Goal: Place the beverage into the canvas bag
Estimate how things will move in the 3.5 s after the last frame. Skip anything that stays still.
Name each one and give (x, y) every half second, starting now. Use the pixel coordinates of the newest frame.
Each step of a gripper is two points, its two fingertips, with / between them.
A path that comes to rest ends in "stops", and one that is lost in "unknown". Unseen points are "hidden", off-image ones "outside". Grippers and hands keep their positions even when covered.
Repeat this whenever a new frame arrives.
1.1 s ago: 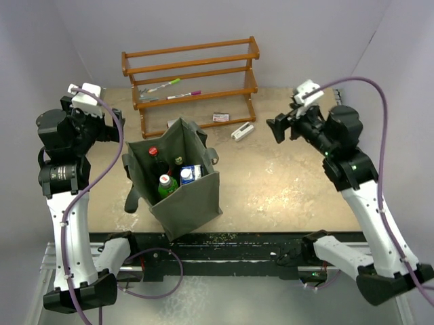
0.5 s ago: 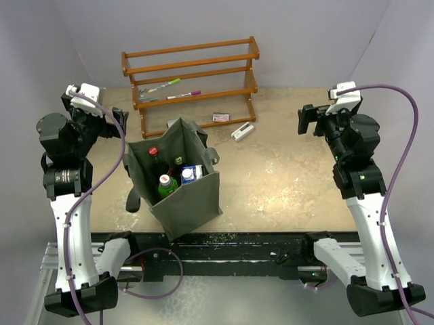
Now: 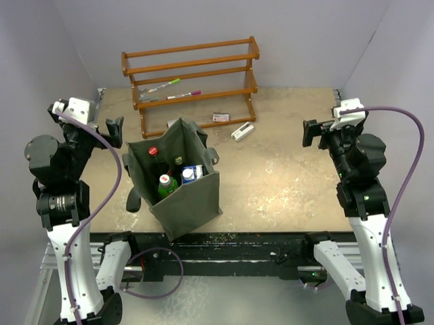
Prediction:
robot's left gripper: (87, 106)/(121, 115) (87, 117)/(120, 124) (87, 122)/(119, 128) stops
robot's right gripper: (304, 120)/(337, 113) (308, 123)/(340, 116) (306, 127)/(337, 120) (308, 127)/(340, 121) stops

